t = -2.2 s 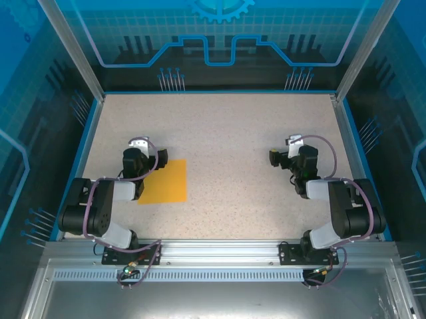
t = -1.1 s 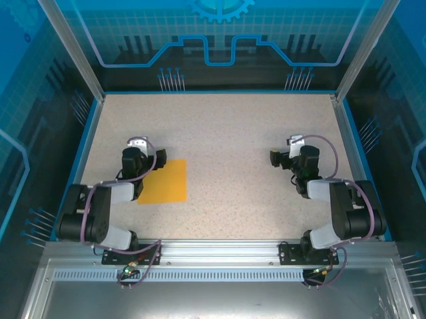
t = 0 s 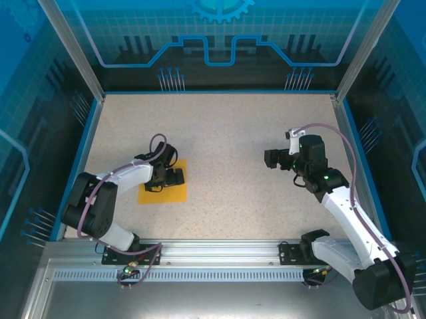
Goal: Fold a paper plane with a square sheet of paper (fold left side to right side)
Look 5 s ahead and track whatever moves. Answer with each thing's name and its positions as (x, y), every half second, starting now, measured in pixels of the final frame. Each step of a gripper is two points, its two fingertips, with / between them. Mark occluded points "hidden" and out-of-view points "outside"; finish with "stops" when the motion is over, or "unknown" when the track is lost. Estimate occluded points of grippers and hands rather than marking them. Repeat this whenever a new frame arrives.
orange square paper sheet: (163, 181) (180, 175) (216, 168) (217, 168) (219, 168) (220, 168) (220, 167) (218, 166) (219, 160) (222, 156) (220, 162)
robot's left gripper: (155, 185)/(178, 181) (171, 178)/(193, 177) (207, 170)/(229, 172) (203, 170)/(225, 168) (198, 174)/(214, 170) (199, 177)/(213, 173) (201, 176)/(213, 173) (198, 176)/(210, 172) (180, 162)/(194, 157) (186, 154)/(194, 160) (200, 161)/(200, 162)
robot's right gripper: (269, 152)/(292, 149) (269, 153)/(292, 150) (269, 154)/(292, 152) (253, 156)/(275, 155) (231, 155)/(252, 154) (227, 162)/(248, 160) (223, 166)/(240, 163) (221, 171)/(228, 170) (220, 163)/(224, 162) (225, 164)/(226, 160) (224, 169)/(225, 163)

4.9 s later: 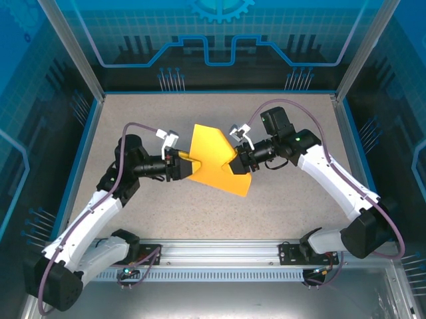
orange square paper sheet: (219, 161) (225, 165) (218, 181) (218, 179) (222, 179) (227, 178) (229, 177) stops
robot's left gripper: (198, 160)/(200, 164) (205, 168)/(205, 168) (201, 184)/(201, 184) (202, 182)/(206, 181) (217, 176)/(226, 173) (220, 180)/(229, 177) (221, 180)/(227, 178) (221, 180)/(227, 178) (214, 177)/(223, 174) (214, 178)/(225, 175) (216, 180)/(225, 179)
robot's right gripper: (223, 169)/(224, 165) (240, 159)/(253, 151) (234, 171)/(241, 170) (231, 179)/(236, 179) (230, 179)/(235, 179) (232, 175)/(240, 175) (233, 167)/(241, 170) (231, 172)/(233, 172) (237, 176)/(237, 176) (241, 177)/(241, 177) (239, 179)/(240, 180)

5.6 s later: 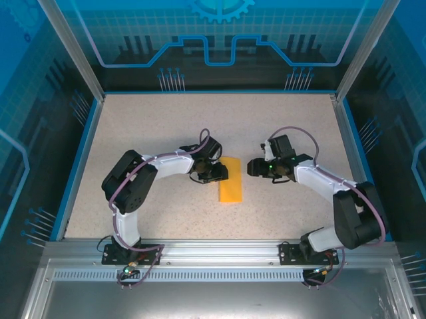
robot's left gripper: (217, 180)/(225, 179) (217, 181)/(225, 179) (216, 181)/(225, 179) (216, 180)/(225, 179) (216, 181)/(225, 180) (213, 175)/(224, 174) (230, 177)/(232, 177) (222, 185)/(224, 185) (215, 180)/(217, 179) (226, 184)/(228, 183) (226, 184)/(228, 184)
robot's right gripper: (250, 170)/(261, 171) (251, 168)/(267, 170) (249, 168)/(263, 170) (239, 178)/(241, 178) (236, 182)/(238, 182) (236, 182)/(238, 182) (236, 182)/(238, 182) (236, 182)/(238, 182) (235, 182)/(237, 182) (235, 182)/(237, 182) (235, 172)/(236, 173)

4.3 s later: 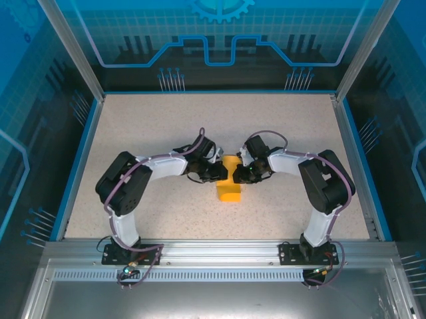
robot's left gripper: (225, 179)/(227, 179) (226, 184)/(228, 184) (226, 184)/(228, 184) (223, 193)/(225, 193) (220, 206)/(222, 206) (222, 182)/(225, 182) (227, 187)/(229, 187) (228, 189)/(230, 189) (228, 189)/(230, 189) (227, 179)/(230, 179) (224, 174)/(226, 174)
robot's right gripper: (235, 182)/(237, 182) (235, 181)/(237, 181) (229, 167)/(231, 167) (230, 171)/(231, 171) (229, 171)/(231, 172) (229, 171)/(231, 172) (228, 170)/(231, 171) (237, 169)/(241, 169) (236, 201)/(238, 201) stops

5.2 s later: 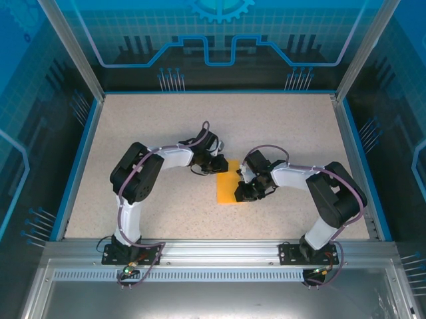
robot's left gripper: (224, 171)/(226, 170) (222, 161)/(225, 160) (216, 152)/(219, 151) (227, 175)/(230, 175) (225, 180)/(227, 180) (223, 175)/(226, 175) (216, 160)/(219, 159) (209, 166)/(216, 165) (215, 187)/(223, 186) (220, 186)/(226, 185) (219, 188)/(225, 187)
robot's right gripper: (237, 201)/(239, 201) (238, 201)/(239, 201) (238, 200)/(239, 200) (238, 200)/(239, 200) (238, 200)/(239, 200) (238, 200)/(240, 200) (238, 200)/(240, 200) (240, 179)/(252, 180) stops

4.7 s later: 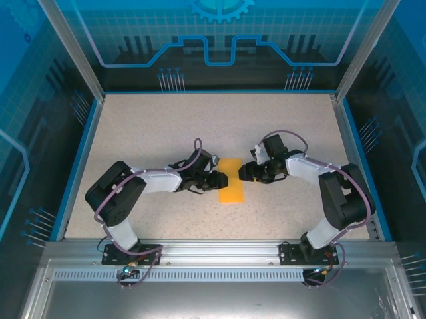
robot's left gripper: (221, 185)/(227, 184) (219, 188)/(225, 187) (219, 188)/(225, 187) (219, 188)/(225, 187) (219, 188)/(225, 187) (211, 188)/(221, 187) (215, 194)/(227, 201) (232, 196)/(245, 207) (229, 192)/(243, 204) (231, 191)/(242, 201) (235, 192)/(239, 195)
robot's right gripper: (240, 178)/(250, 180) (240, 182)/(251, 183) (237, 187)/(245, 189) (237, 189)/(244, 191) (236, 189)/(243, 192) (234, 188)/(240, 191) (229, 177)/(236, 180) stops

